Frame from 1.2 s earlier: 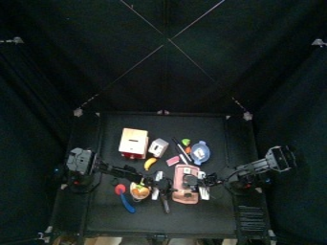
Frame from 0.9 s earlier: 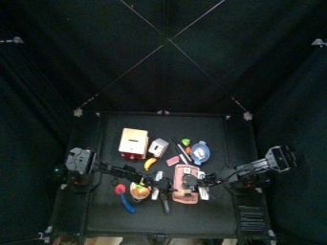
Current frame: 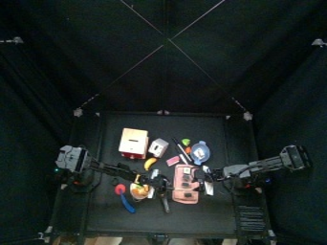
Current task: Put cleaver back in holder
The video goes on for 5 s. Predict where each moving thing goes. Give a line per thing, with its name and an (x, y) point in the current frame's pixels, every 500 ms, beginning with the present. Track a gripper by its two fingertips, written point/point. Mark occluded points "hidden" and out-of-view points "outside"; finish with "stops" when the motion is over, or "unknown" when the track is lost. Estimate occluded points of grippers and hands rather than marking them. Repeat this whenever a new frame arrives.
wooden toy cleaver: (184, 186) (176, 184) (168, 182) (159, 176) (152, 163) (144, 154) (141, 151) (143, 150) stops
robot's left gripper: (170, 190)/(168, 195) (160, 181)/(159, 187) (156, 178)/(156, 184) (149, 174)/(149, 179) (141, 159)/(142, 164) (131, 151)/(133, 156) (131, 150)/(133, 154) (134, 149)/(137, 153) stops
robot's right gripper: (194, 191)/(193, 181) (194, 188)/(193, 178) (194, 187)/(194, 177) (194, 187)/(193, 177) (193, 186)/(193, 176) (193, 184)/(192, 175) (192, 182)/(192, 172) stops

